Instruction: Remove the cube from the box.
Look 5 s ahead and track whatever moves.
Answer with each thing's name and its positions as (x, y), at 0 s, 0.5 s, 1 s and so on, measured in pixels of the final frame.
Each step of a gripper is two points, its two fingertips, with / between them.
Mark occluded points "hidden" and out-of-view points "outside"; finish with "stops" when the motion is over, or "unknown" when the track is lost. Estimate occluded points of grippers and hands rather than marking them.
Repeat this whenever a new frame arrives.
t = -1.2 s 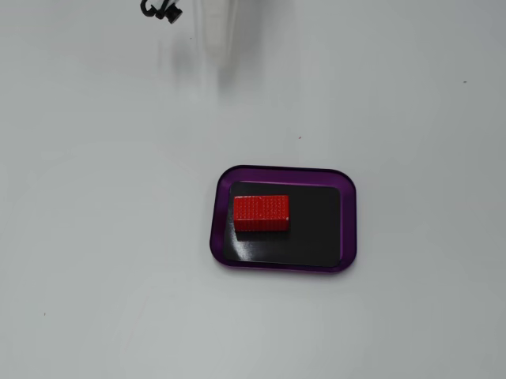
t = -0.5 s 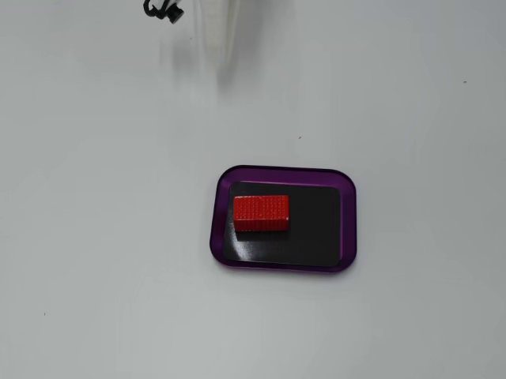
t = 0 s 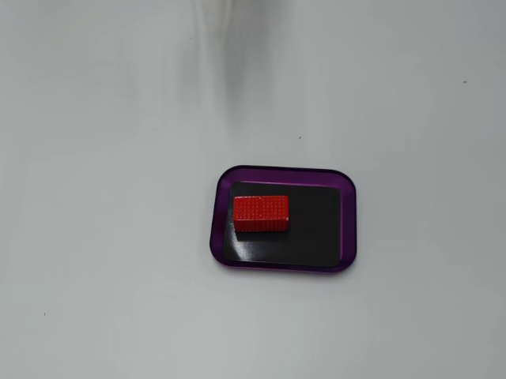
red block: (261, 213) (261, 213) (261, 213) (261, 213) (260, 206) (259, 195) (258, 184) (252, 101) (254, 62) (269, 83) (276, 98)
white robot gripper: (213, 19)/(217, 36) (237, 81)/(236, 104) (240, 185)/(239, 174) (258, 228)/(255, 195) (268, 227)/(265, 194) (268, 217)/(264, 185) (267, 207)/(264, 176) (262, 125)/(260, 97) (264, 83)/(262, 56) (279, 100)/(275, 75) (286, 112)/(282, 87)

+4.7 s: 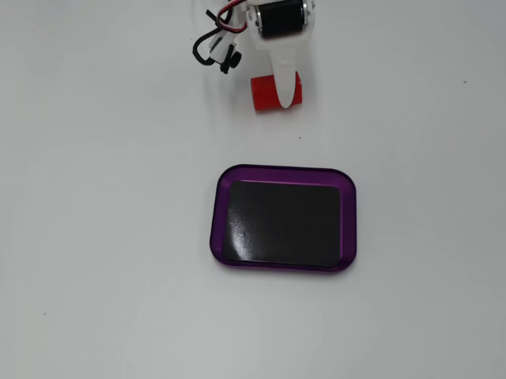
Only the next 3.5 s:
red block: (277, 92) (276, 101) stops
white robot gripper: (286, 107)/(282, 83) (281, 105)/(279, 87) (263, 64)/(264, 71) (253, 32)/(253, 35) (250, 52)/(250, 54) (247, 64)/(247, 65) stops

